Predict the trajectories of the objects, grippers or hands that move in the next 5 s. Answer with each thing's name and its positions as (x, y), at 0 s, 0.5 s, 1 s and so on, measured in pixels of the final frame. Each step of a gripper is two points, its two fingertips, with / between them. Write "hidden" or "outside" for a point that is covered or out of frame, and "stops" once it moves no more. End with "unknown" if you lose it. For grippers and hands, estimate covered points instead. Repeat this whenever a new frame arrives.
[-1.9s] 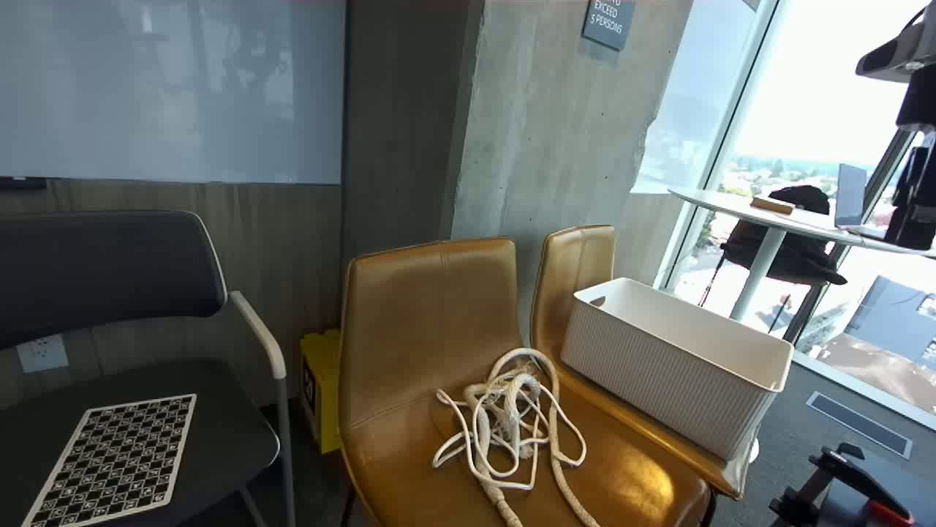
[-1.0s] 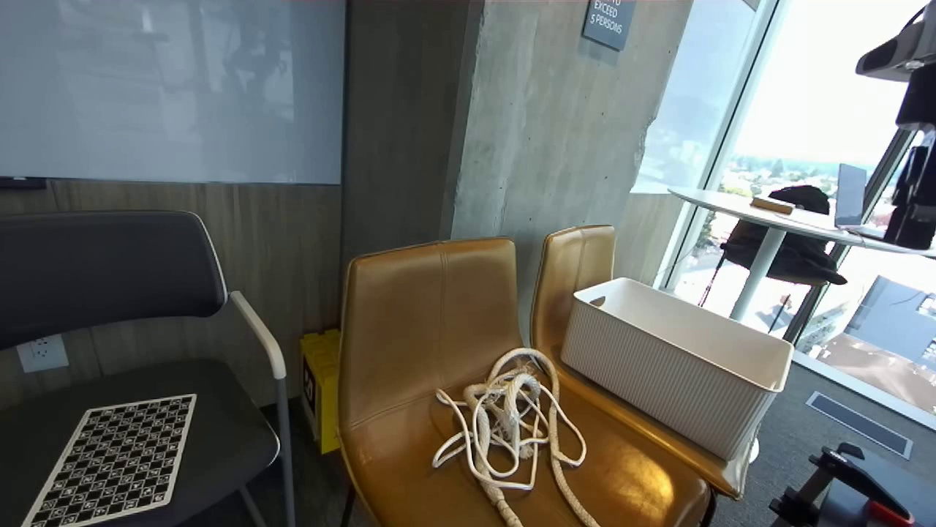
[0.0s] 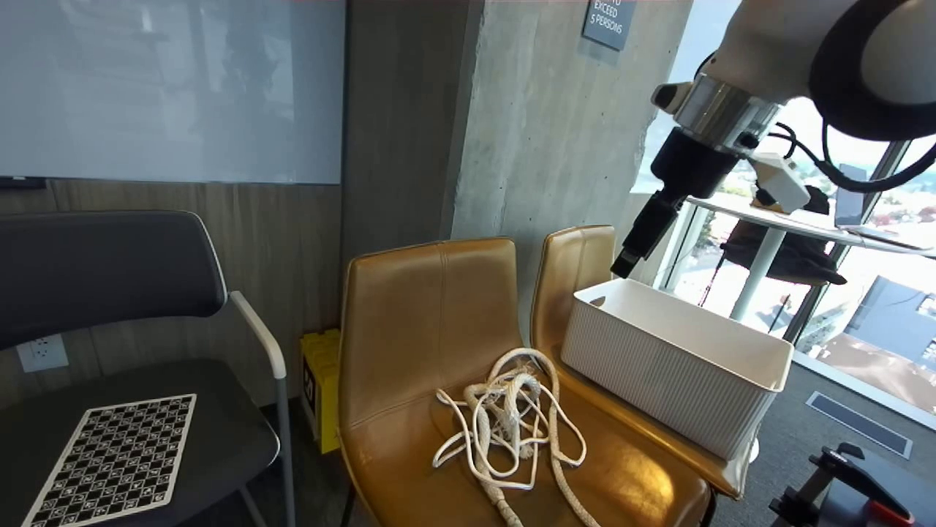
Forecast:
thick twisted white rope: (494, 439) (494, 439) (494, 439) (494, 439) (493, 440) (492, 441) (488, 441) (486, 436) (491, 408) (540, 316) (621, 214)
thin white cable: (509, 427) (509, 427) (509, 427) (509, 428) (509, 431) (508, 432) (505, 436) (502, 433) (493, 411) (526, 346) (582, 283)
gripper: (633, 250)/(618, 274) (558, 304)/(545, 335) (522, 339)/(517, 373) (507, 355)/(511, 391) (504, 386)/(517, 423) (496, 387)/(506, 424) (489, 411)/(493, 435) (490, 413)/(490, 416) (503, 346)/(503, 348) (564, 241)/(565, 242) (651, 132)/(651, 134)

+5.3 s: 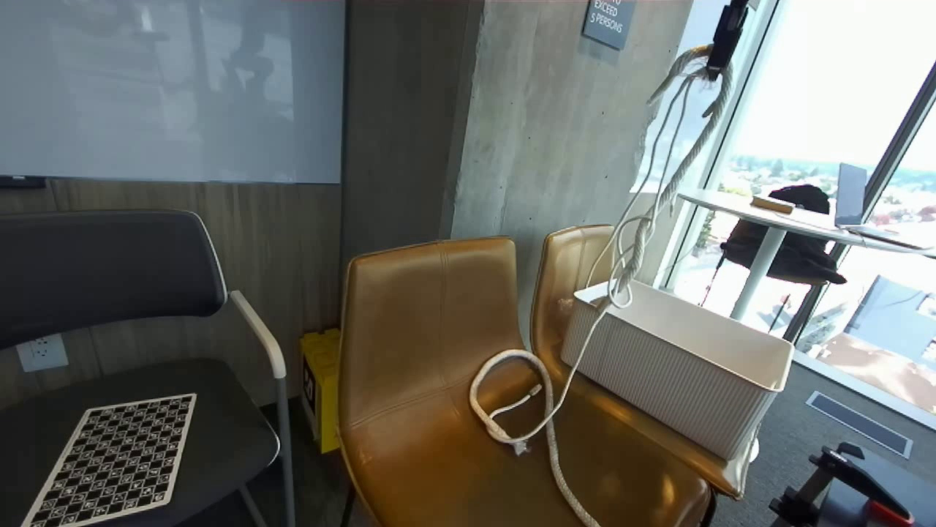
thick twisted white rope: (679, 155) (768, 135) (764, 171) (712, 235) (659, 299) hidden hidden hidden hidden hidden hidden
thin white cable: (623, 252) (702, 242) (699, 272) (656, 321) (613, 371) (606, 379) stops
gripper: (710, 81)/(710, 82) (829, 25)/(828, 26) (801, 82)/(801, 83) (752, 145)/(752, 146) (707, 187)/(708, 191) (677, 208)/(678, 220) (617, 239)/(622, 259) (602, 288)/(612, 315) (593, 339)/(598, 376) (577, 364)/(577, 404) (560, 382)/(557, 422)

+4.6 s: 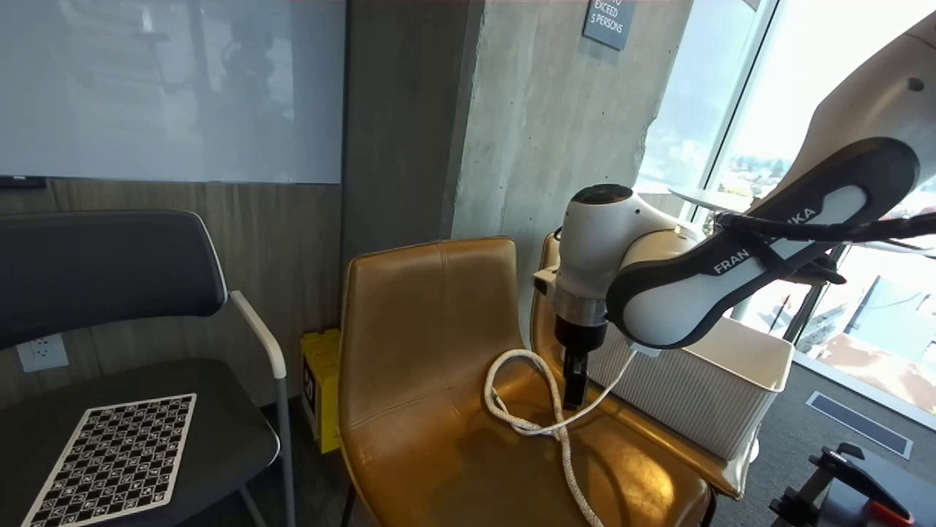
frayed white braided rope: (538, 419) (538, 419) (534, 423) (530, 434) (533, 430) (546, 374) (570, 289) (629, 224) (676, 243) (665, 281) (605, 306)
thin white cable: (605, 381) (605, 381) (601, 384) (597, 390) (597, 386) (591, 352) (595, 297) (638, 248) (691, 259) (711, 297) hidden
gripper: (571, 367)/(570, 406) (560, 386)/(557, 426) (554, 408)/(548, 447) (550, 432)/(546, 454) (552, 447)/(552, 447) (549, 380)/(549, 380) (572, 251)/(572, 251) (653, 148)/(653, 148) (724, 178)/(724, 178) (713, 259)/(712, 261) (715, 260)/(709, 274)

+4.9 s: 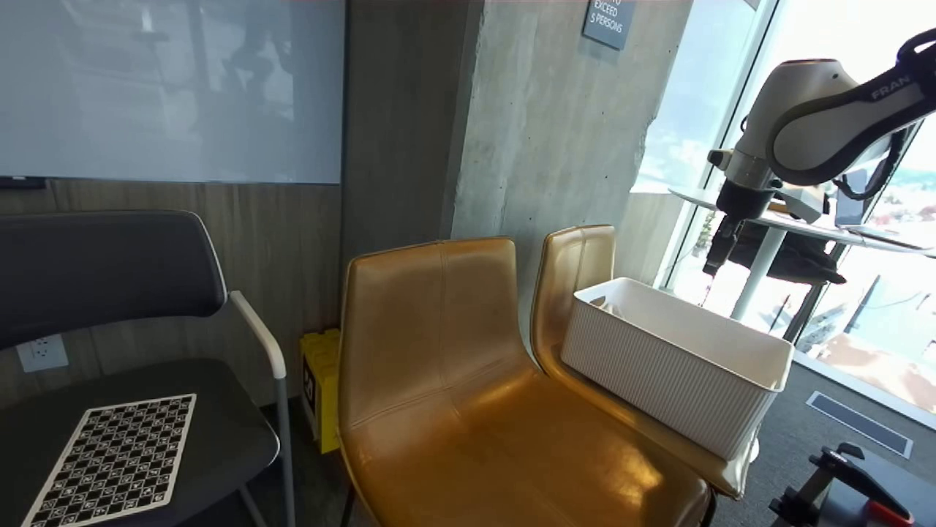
thick twisted white rope: hidden hidden hidden hidden hidden hidden hidden hidden hidden (643, 265) (601, 205)
thin white cable: hidden hidden hidden hidden hidden hidden hidden hidden hidden (623, 296) (596, 264)
gripper: (714, 261)/(708, 274) (713, 266)/(705, 285) (695, 293)/(690, 312) (668, 329)/(665, 349) (663, 359)/(660, 380) (650, 370)/(647, 388) (648, 374)/(647, 380) (646, 376)/(646, 377) (645, 346)/(645, 346) (646, 296)/(646, 296) (612, 195)/(612, 195)

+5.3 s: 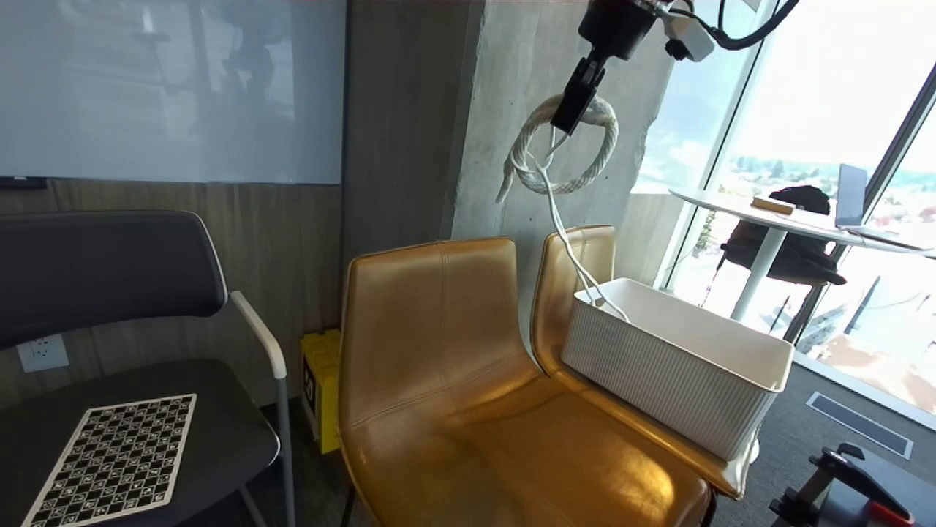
thick twisted white rope: (559, 145) (451, 129) (379, 154) (405, 165) (471, 228) (524, 306) (538, 366) (552, 421) (555, 477) (556, 492) (556, 492)
thin white cable: (569, 233) (487, 233) (407, 303) (425, 307) (460, 343) (492, 380) (504, 402) (507, 422) (500, 432) stops
gripper: (554, 143)/(554, 143) (439, 124)/(439, 124) (378, 146)/(378, 146) (393, 154)/(393, 154) (481, 225)/(481, 225) (527, 303)/(527, 303) (537, 366)/(537, 366) (563, 372)/(567, 385) (567, 304)/(589, 328) (580, 316)/(617, 340) (571, 330)/(612, 349)

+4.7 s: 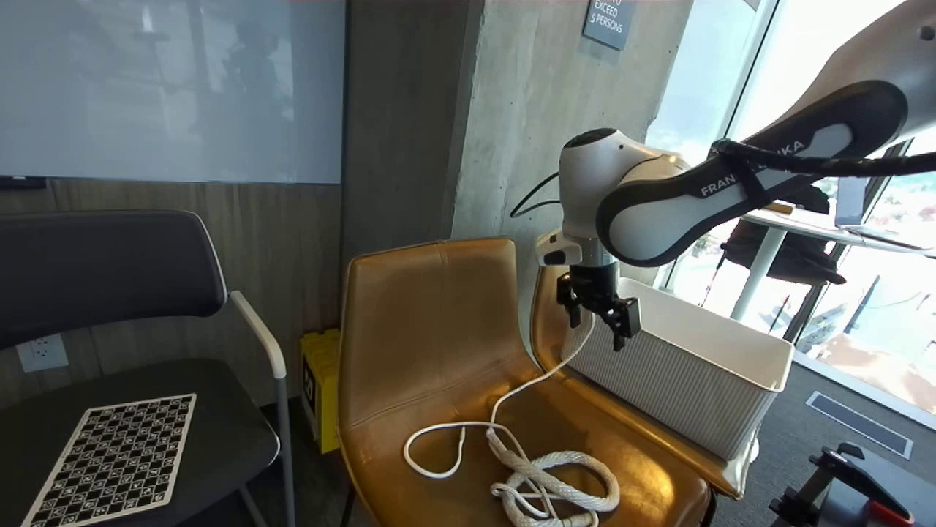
thin white cable: (499, 435) (499, 435) (499, 435) (498, 436) (497, 438) (488, 440) (488, 447) stops
gripper: (578, 326)/(618, 346) (569, 332)/(610, 349) (574, 331)/(612, 345) (586, 342)/(601, 347) (589, 349)/(591, 350) (551, 346)/(552, 347) (536, 336)/(538, 337) (519, 309)/(538, 323) (557, 260)/(579, 287) (654, 235)/(678, 260) (686, 213)/(717, 233)

